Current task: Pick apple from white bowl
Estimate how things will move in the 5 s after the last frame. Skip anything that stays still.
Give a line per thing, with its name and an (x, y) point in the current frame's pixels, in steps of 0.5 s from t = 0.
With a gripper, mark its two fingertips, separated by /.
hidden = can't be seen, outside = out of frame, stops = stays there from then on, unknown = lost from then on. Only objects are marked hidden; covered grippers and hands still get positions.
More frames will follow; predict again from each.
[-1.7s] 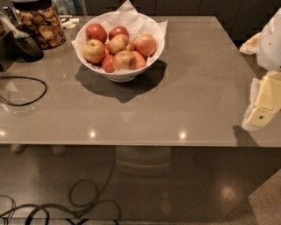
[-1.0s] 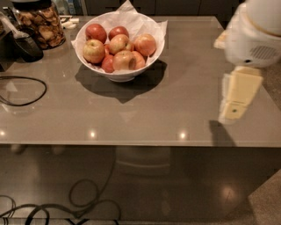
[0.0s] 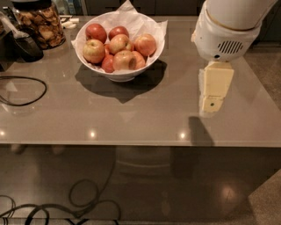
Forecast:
robot gripper: (207, 116)/(203, 89) (195, 107)/(195, 81) (180, 97)/(184, 71) (165, 85)/(170, 61) (147, 73)/(154, 50) (138, 67)/(147, 45) (126, 59)/(138, 40) (118, 54)/(132, 37) (120, 57)/(137, 41) (122, 63)/(141, 46) (120, 69)/(141, 51)

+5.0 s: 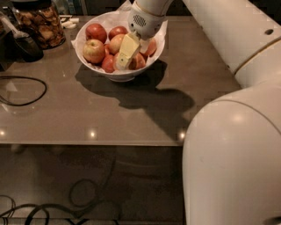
red-yellow apple: (125, 62) (125, 62) (125, 62) (125, 62) (125, 62) (125, 62) (123, 62) (121, 60) (121, 58) (122, 56) (123, 54)
robot gripper: (120, 69)/(141, 51) (114, 64)/(135, 47) (113, 64)/(134, 47) (114, 66)/(134, 50) (117, 67)/(135, 52) (119, 66)/(135, 54) (117, 65)/(133, 53) (114, 62)/(130, 51) (113, 59)/(130, 48) (114, 56)/(131, 45) (115, 54)/(131, 42)

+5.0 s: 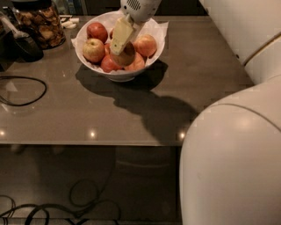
red-yellow apple: (123, 54) (130, 35) (138, 15) (136, 11) (134, 12) (125, 49) (123, 61) stops
robot gripper: (115, 54)/(131, 42) (121, 33)/(137, 23) (127, 13)/(143, 4) (125, 8)/(141, 1) (124, 7)/(140, 1) (125, 6)/(137, 0) (120, 7)/(140, 0) (115, 8)/(143, 0) (114, 12)/(140, 0) (113, 19)/(137, 0) (114, 23)/(135, 1)

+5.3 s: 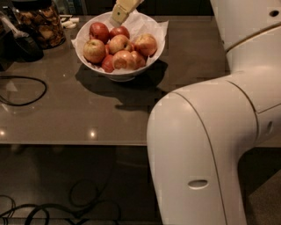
robot gripper: (114, 25)/(134, 1) (117, 30)/(134, 6) (117, 31)/(133, 8) (116, 30)/(131, 8) (116, 33)/(131, 10) (118, 40)/(131, 17) (117, 45)/(130, 23) (114, 52)/(127, 29) (112, 57)/(126, 35) (114, 61)/(128, 40) (115, 65)/(129, 44)

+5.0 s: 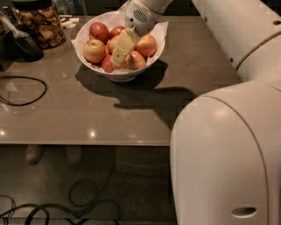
robot gripper: (115, 65)/(129, 44) (118, 65)/(131, 44) (124, 61)/(135, 41) (127, 59)/(136, 40) (122, 61)/(133, 42) (119, 64)/(130, 46) (117, 69)/(129, 50) (117, 70)/(129, 54) (117, 69)/(129, 56) (117, 67)/(128, 54) (115, 63)/(127, 51)

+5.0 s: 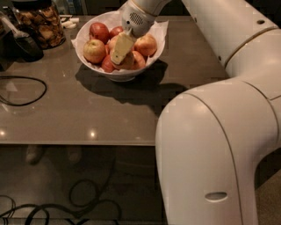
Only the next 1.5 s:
red-yellow apple: (122, 59) (120, 49) (111, 36) (103, 25)
robot gripper: (115, 63)/(127, 51) (111, 53)/(125, 41) (102, 40)/(116, 28) (94, 29)/(109, 17)

